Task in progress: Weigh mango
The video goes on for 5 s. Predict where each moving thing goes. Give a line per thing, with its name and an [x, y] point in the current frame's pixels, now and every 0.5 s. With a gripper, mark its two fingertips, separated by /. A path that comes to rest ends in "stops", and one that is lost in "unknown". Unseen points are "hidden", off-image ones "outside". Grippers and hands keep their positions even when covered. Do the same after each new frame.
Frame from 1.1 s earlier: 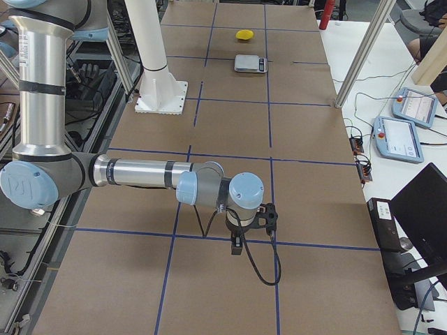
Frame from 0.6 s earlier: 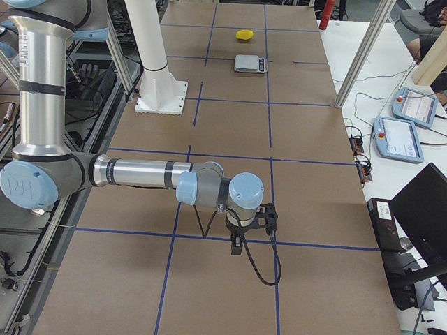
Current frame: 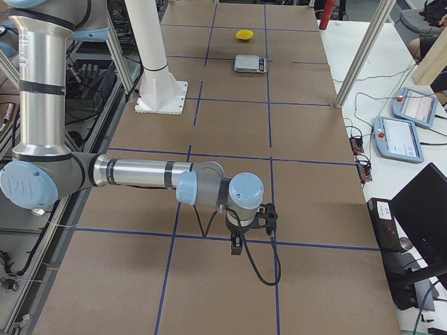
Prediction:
yellow mango: [244, 35] [244, 35] [244, 35] [244, 35] [244, 35] [244, 34] [243, 32] [249, 31] [252, 36] [252, 44] [252, 51]
right gripper: outside outside outside [246, 36]/[245, 31] [245, 38]/[244, 33] [244, 38]/[243, 33] [243, 36]/[242, 31] [248, 36]/[248, 31] [251, 41]/[251, 36] [252, 48]/[251, 43] [253, 55]/[252, 49]

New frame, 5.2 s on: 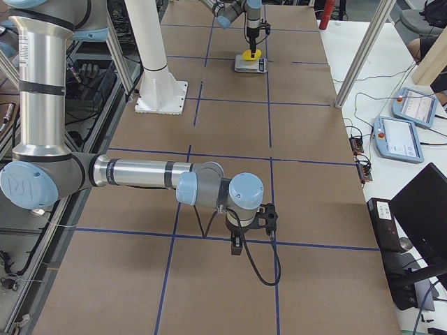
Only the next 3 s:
right gripper: [253, 58]/[252, 52] [261, 37]/[260, 32] outside outside outside outside outside

